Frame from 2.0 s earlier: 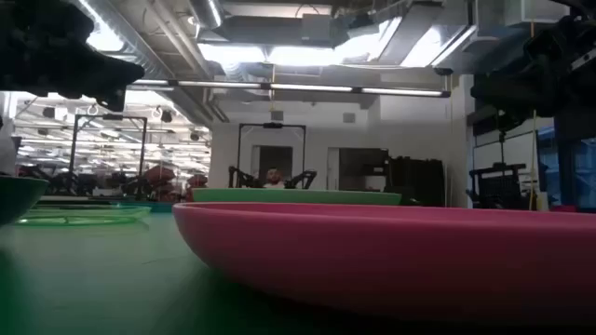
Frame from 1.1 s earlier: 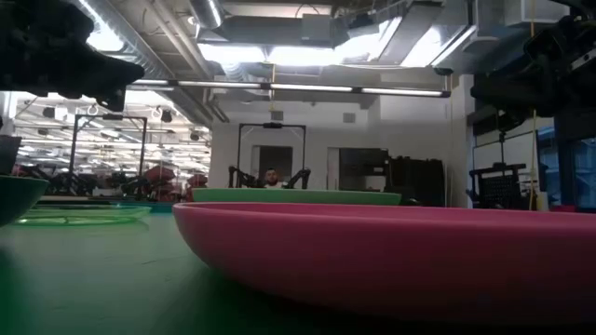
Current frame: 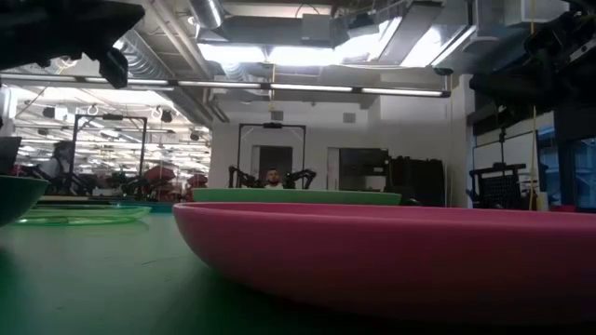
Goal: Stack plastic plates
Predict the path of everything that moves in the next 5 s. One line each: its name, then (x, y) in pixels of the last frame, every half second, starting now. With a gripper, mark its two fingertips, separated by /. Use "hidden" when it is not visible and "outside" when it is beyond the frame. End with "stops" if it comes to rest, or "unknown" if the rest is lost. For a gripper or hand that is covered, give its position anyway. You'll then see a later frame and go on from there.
dark green plate: (19, 198) (19, 198) (19, 198) (19, 198) (19, 198) (19, 198) (20, 196) (25, 187) (19, 192) (22, 198) (22, 199)
robot's left gripper: (142, 10)/(142, 9) outside outside (190, 20)/outside (139, 51)/(130, 31) (71, 107)/(55, 89) (5, 169)/outside outside outside (2, 177)/outside outside
robot's right gripper: (476, 74)/(476, 74) (470, 58)/(470, 58) stops

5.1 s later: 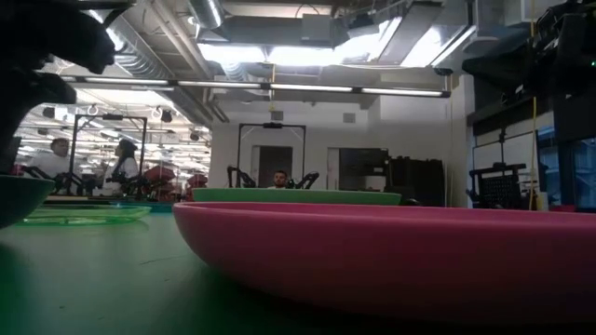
dark green plate: (22, 199) (22, 199) (22, 199) (22, 199) (22, 199) (34, 204) (54, 198) (94, 135) (159, 51) (230, 80) (272, 117)
robot's left gripper: outside outside outside (2, 205)/outside outside outside outside (57, 124)/(55, 122) (136, 86)/(136, 85) (201, 90)/(201, 89) (230, 108)/(230, 108)

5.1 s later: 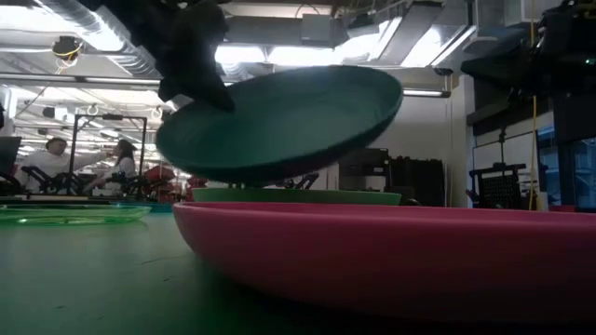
dark green plate: (279, 125) (293, 158) (296, 176) (296, 191) stops
robot's left gripper: (232, 110)/(233, 109) (246, 133)/(247, 133) (244, 154)/(248, 152) (234, 130)/(239, 125) (212, 115)/(212, 109) (198, 107)/(198, 94) (216, 103)/(220, 78) (254, 56)/(269, 13) (309, 58)/(350, 7) (209, 156)/(241, 145) (206, 215)/(238, 209)
robot's right gripper: (466, 59)/(466, 59) (466, 62)/(466, 62) (466, 63)/(466, 63) (466, 63)/(466, 63) (465, 65)/(465, 65) (466, 60)/(466, 60) (475, 30)/(475, 30) (482, 19)/(482, 19) (505, 22)/(505, 22) (515, 24)/(515, 24) (512, 30)/(512, 30)

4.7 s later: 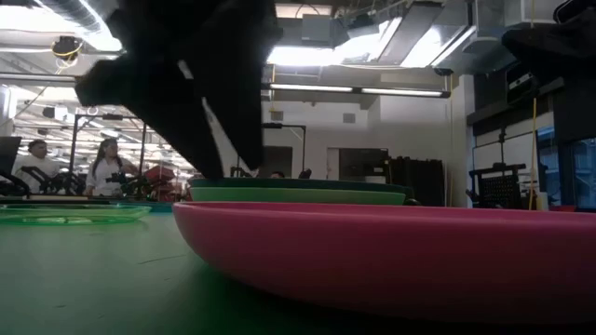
pink plate: (402, 259) (393, 259) (374, 263) (369, 242) (364, 178) (359, 114) (348, 84) (325, 118) (303, 173) (296, 184) hidden
robot's left gripper: (220, 179)/(253, 169) (203, 230)/(232, 225) (234, 222)/(237, 222) (251, 172)/(252, 172) (279, 26)/(279, 26) (293, 48)/(294, 48) (285, 85)/(285, 85) (272, 100)/(272, 100) (258, 161)/(260, 161) (251, 159)/(261, 157) (245, 58)/(256, 51)
robot's right gripper: (512, 27)/(512, 27) (511, 30)/(511, 30) (511, 32)/(511, 32) (509, 32)/(509, 32) (505, 23)/(505, 23) (501, 11)/(492, 22) outside/(497, 17) outside/(502, 15) outside/(499, 21) (507, 16)/(487, 41) (506, 23)/(481, 54)

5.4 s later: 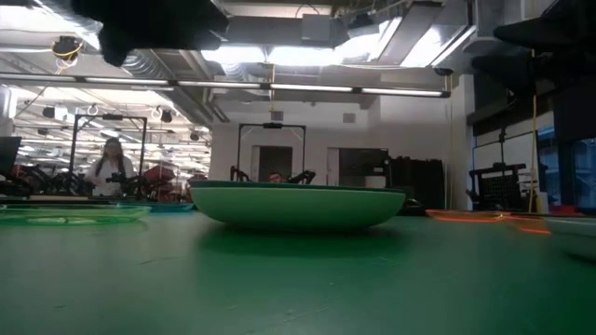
pale grey plate: (575, 236) (575, 236) (575, 236) (579, 236) (586, 235) (582, 230) (567, 195) (491, 124) (365, 101) (313, 156) (312, 185)
robot's left gripper: (225, 41)/(231, 25) outside outside outside outside outside stops
robot's right gripper: (501, 22)/(478, 52) (523, 71)/(498, 95) (581, 159)/(543, 176) (594, 225)/(547, 231) outside/(567, 174) outside/(575, 223) outside (462, 81)/(462, 81) (353, 76)/(353, 76) (328, 153)/(328, 153) (320, 141)/(324, 145)

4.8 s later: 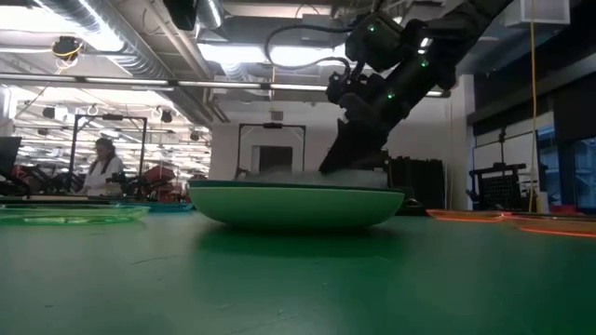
translucent orange plate: (561, 226) (561, 226) (561, 226) (561, 226) (553, 225) (523, 222) (523, 222) (522, 222) (514, 217) (478, 190) (421, 139)
robot's right gripper: (321, 161)/(322, 162) (376, 97)/(373, 104) (508, 149)/(504, 155) (544, 218)/(546, 211) (539, 220)/(539, 219) (441, 138)/(441, 138) (451, 144)/(450, 144) (508, 211)/(504, 204) (510, 222)/(509, 220) (481, 174)/(481, 174) (426, 99)/(426, 99)

